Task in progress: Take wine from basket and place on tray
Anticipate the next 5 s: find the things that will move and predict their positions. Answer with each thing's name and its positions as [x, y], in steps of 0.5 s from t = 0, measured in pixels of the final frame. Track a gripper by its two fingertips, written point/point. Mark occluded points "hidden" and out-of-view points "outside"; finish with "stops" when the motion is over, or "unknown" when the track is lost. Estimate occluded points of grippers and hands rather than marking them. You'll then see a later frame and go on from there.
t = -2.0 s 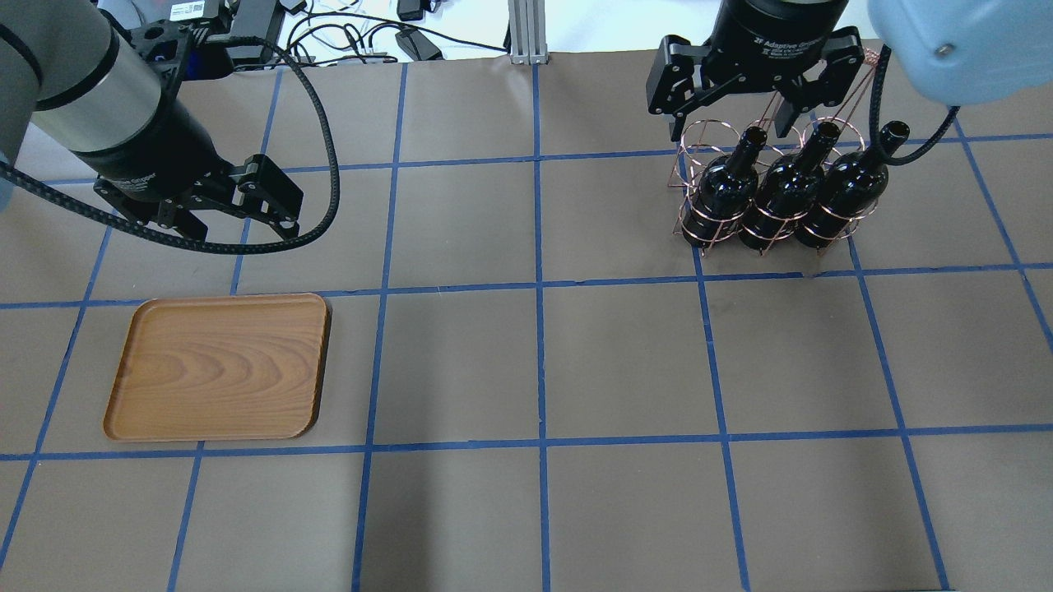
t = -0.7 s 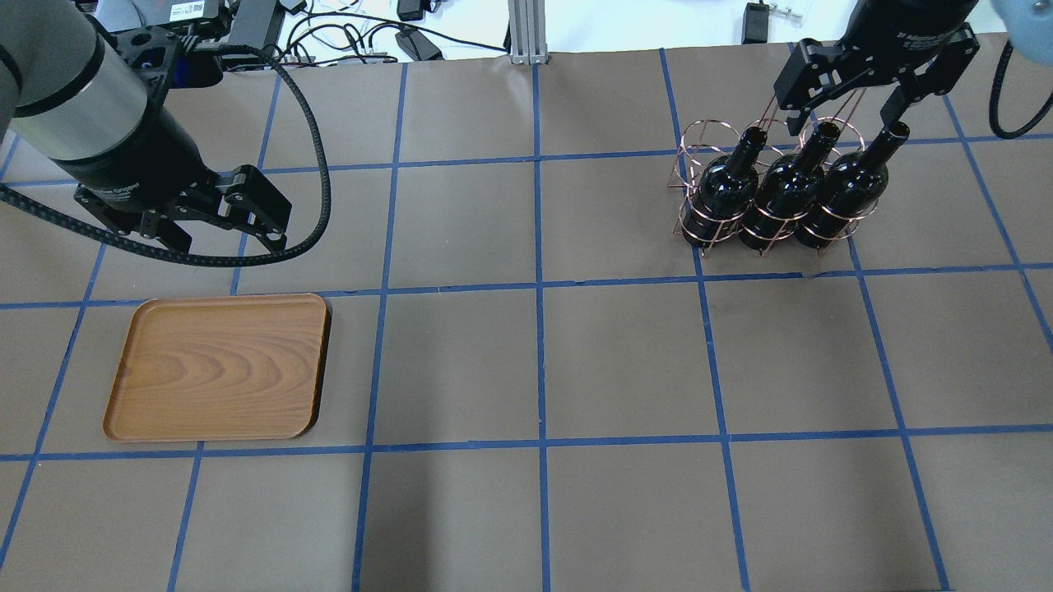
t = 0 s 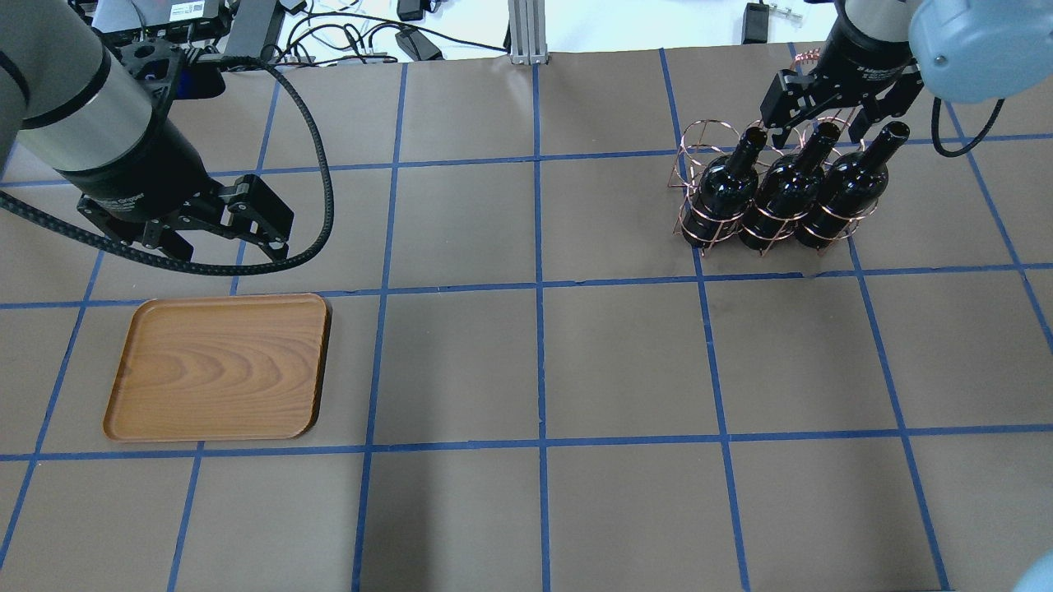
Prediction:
dark wine bottle: [788, 191] [788, 191] [789, 189] [808, 153] [815, 190] [699, 270] [541, 283] [444, 300] [397, 317] [391, 317] [388, 317]
robot's left gripper: [193, 258]/[281, 256] [192, 256]/[280, 254] [192, 259]/[279, 257] [191, 259]/[279, 258] [189, 259]/[277, 259] [182, 259]/[270, 260] [161, 253]/[249, 252] [136, 250]/[223, 249] stops
robot's right gripper: [782, 140]/[853, 135] [791, 147]/[854, 144] [809, 151]/[836, 150] [837, 99]/[867, 97] [858, 112]/[892, 111] [710, 219]/[742, 222] [526, 242]/[553, 251] [417, 257]/[439, 270] [376, 281]/[397, 296] [369, 279]/[396, 300] [393, 216]/[458, 257]

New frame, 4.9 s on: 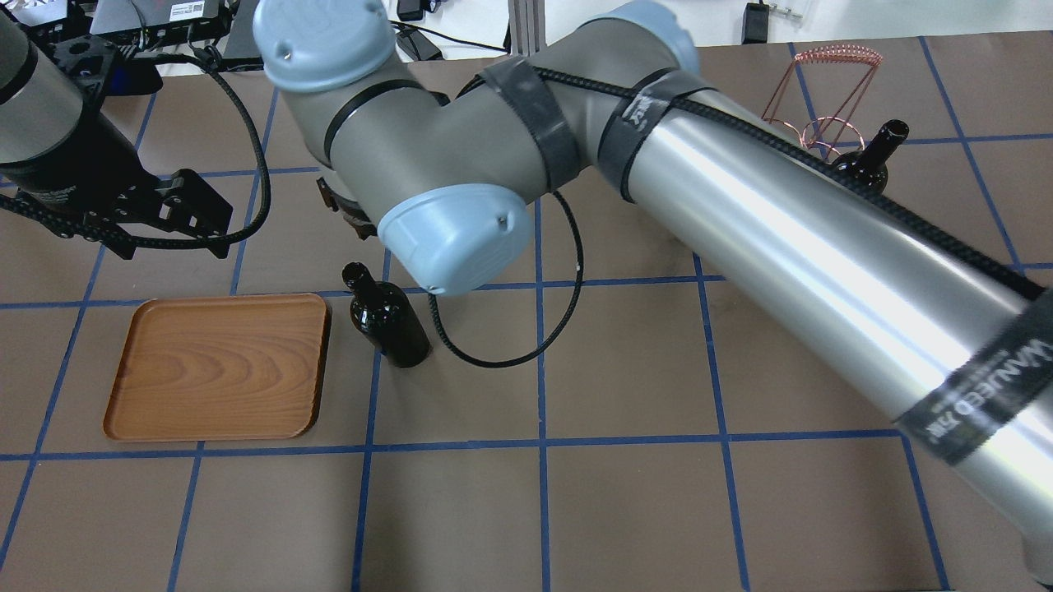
dark wine bottle: [388, 317] [388, 317] [388, 317] [388, 317] [388, 317] [389, 317] [387, 315] [346, 295] [305, 274] [228, 290] [187, 320]
robot's left gripper: [135, 250]/[222, 249] [151, 249]/[237, 247] [245, 250]/[328, 253] [310, 265]/[387, 276] [328, 275]/[398, 286] [344, 290]/[392, 299] [355, 292]/[381, 297] [348, 277]/[373, 281] [266, 239]/[292, 244] [175, 245]/[199, 253] [130, 284]/[152, 291]
robot's right gripper: [379, 233]/[437, 272] [507, 174]/[589, 201] [662, 175]/[758, 175] [722, 197]/[821, 192] [727, 161]/[828, 156] [719, 158]/[819, 154] [715, 160]/[815, 157] [719, 160]/[820, 158] [717, 164]/[818, 163] stops

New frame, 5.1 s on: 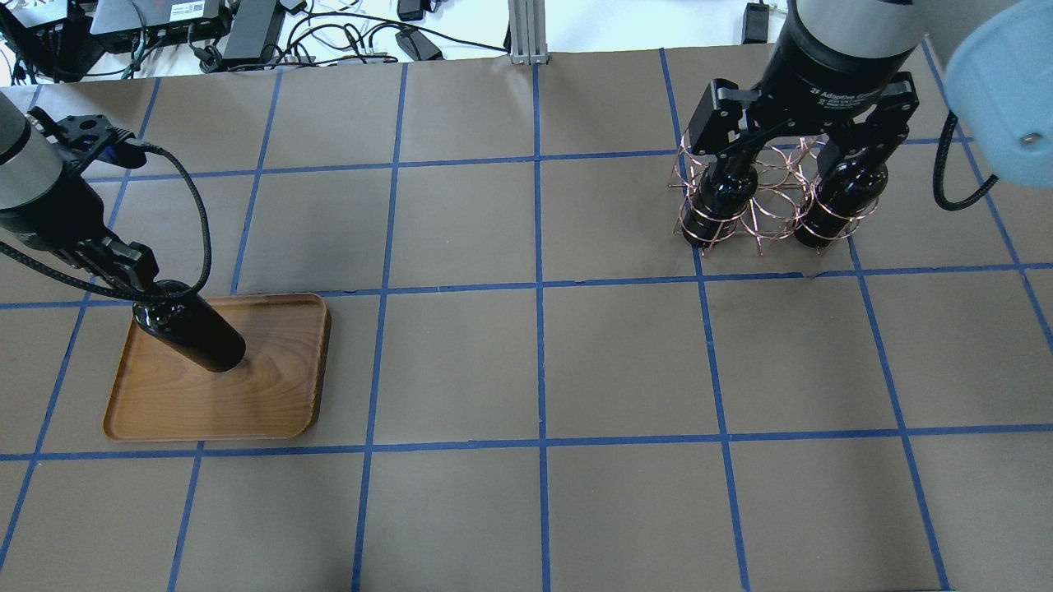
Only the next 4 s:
robot's left gripper: [127, 286]/[149, 293] [109, 297]/[131, 303] [113, 298]/[136, 304] [103, 296]/[141, 304] [63, 272]/[137, 281] [60, 243]/[149, 246] [95, 240]/[186, 244] [148, 241]/[239, 243] [170, 237]/[260, 240]

